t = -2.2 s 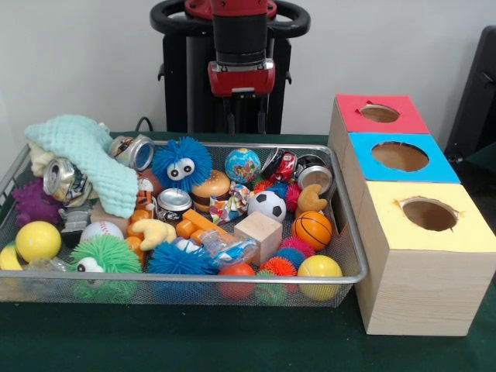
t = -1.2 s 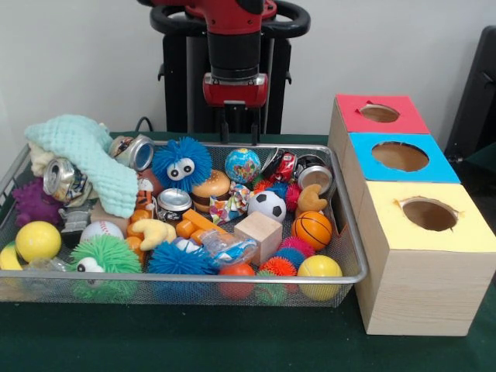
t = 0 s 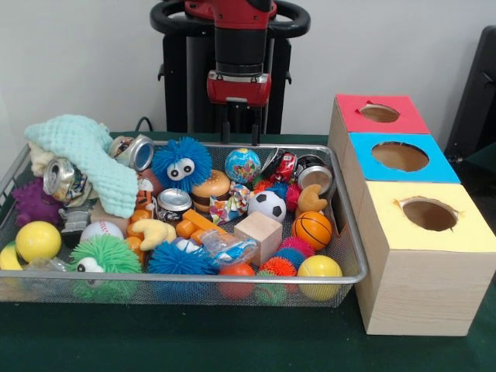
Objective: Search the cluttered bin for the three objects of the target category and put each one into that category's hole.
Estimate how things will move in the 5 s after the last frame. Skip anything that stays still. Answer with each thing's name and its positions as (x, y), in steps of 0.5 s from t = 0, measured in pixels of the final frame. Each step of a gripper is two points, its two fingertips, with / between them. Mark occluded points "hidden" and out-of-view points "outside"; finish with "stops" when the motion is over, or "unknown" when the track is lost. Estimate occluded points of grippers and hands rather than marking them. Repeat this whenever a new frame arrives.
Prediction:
small globe ball: (243, 166) (243, 166) (243, 166) (243, 166) (243, 166) (243, 166) (243, 167) (248, 176) (247, 177) (244, 175) (244, 174)
gripper: (250, 141)/(227, 139) (251, 137)/(229, 134) (258, 126)/(236, 123) (256, 125)/(233, 122) (251, 134)/(227, 131) (256, 144)/(231, 141) (260, 151)/(237, 149) (260, 166)/(237, 163) (258, 168)/(235, 165) (253, 169)/(229, 166) (249, 167)/(226, 165)

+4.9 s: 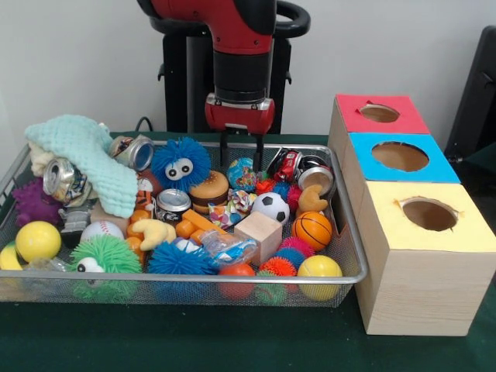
gripper: (251, 168)/(227, 165) (249, 167)/(225, 164) (249, 165)/(224, 162) (257, 169)/(232, 165) (256, 183)/(232, 180) (245, 192)/(222, 188) (229, 200)/(207, 196) (226, 217)/(204, 212) (230, 220)/(207, 216) (227, 221)/(227, 221) (228, 220)/(228, 220)

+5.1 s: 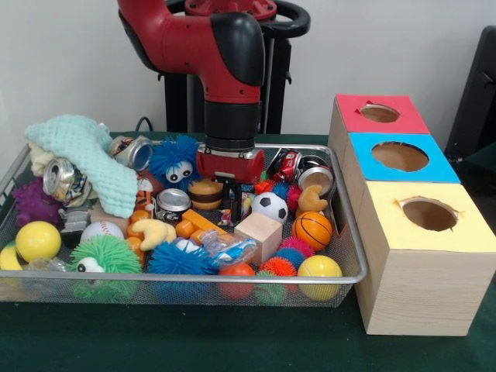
crumpled multicolored paper: (237, 210) (255, 180) (268, 140) (275, 110) (286, 90) (295, 76) (297, 72) (299, 70) (312, 69) (327, 71) (343, 78)
gripper: (229, 218)/(229, 218) (251, 186)/(251, 186) (258, 145)/(258, 145) (263, 119)/(263, 119) (277, 100)/(277, 100) (285, 85)/(285, 85) (283, 85)/(283, 85) (283, 82)/(283, 82) (299, 81)/(299, 81) (316, 83)/(316, 83) (328, 90)/(328, 90)

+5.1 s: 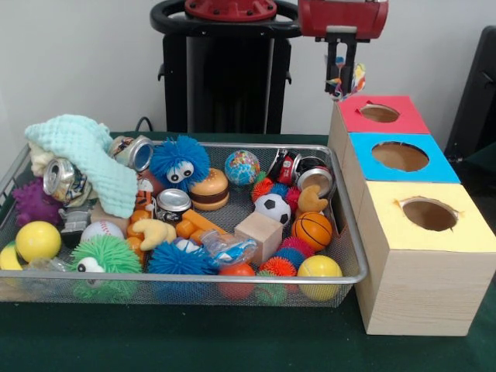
crumpled multicolored paper: (346, 79) (370, 80) (382, 78) (396, 77) (435, 92) (470, 109) (455, 128) (430, 133) (428, 133) (431, 137) (433, 139)
gripper: (332, 91)/(332, 91) (360, 93)/(360, 93) (372, 92)/(372, 92) (388, 91)/(388, 91) (430, 104)/(430, 104) (472, 121)/(472, 121) (456, 137)/(456, 137) (431, 141)/(431, 141) (428, 138)/(428, 138) (432, 144)/(432, 144) (434, 145)/(434, 145)

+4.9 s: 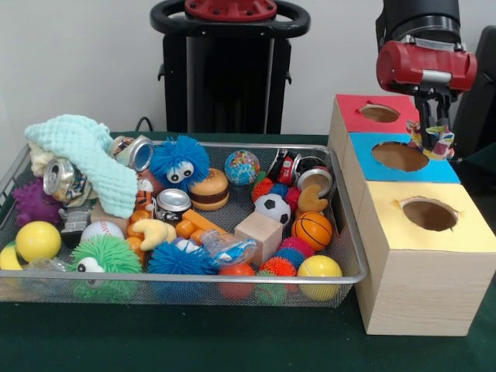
crumpled multicolored paper: (432, 139) (439, 137) (430, 146) (410, 159) (404, 169) (403, 183) (409, 186) (414, 187) (417, 193) stops
gripper: (434, 145)/(434, 145) (443, 140)/(443, 140) (426, 153)/(426, 153) (410, 164)/(410, 164) (403, 178)/(403, 178) (400, 193)/(400, 193) (410, 195)/(410, 195) (413, 196)/(413, 196) (410, 204)/(410, 204) stops

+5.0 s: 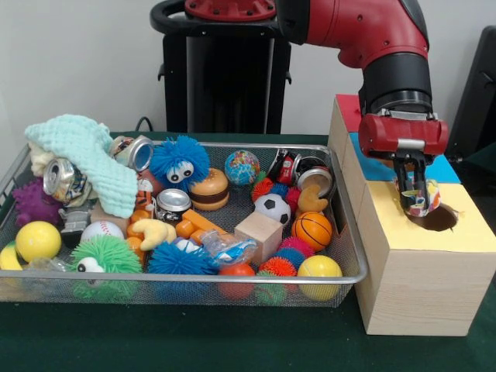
crumpled multicolored paper: (419, 195) (427, 200) (433, 203) (434, 205) (435, 204) (438, 204) (440, 204) (438, 204) (435, 203) (450, 186) (459, 178)
gripper: (411, 206)/(411, 206) (423, 209)/(423, 209) (427, 212)/(427, 212) (438, 215)/(407, 213) (437, 217)/(405, 215) (451, 210)/(419, 209) (471, 190)/(436, 189) (466, 178)/(430, 178) (442, 192)/(409, 191) (448, 191)/(417, 191) (453, 192)/(424, 192)

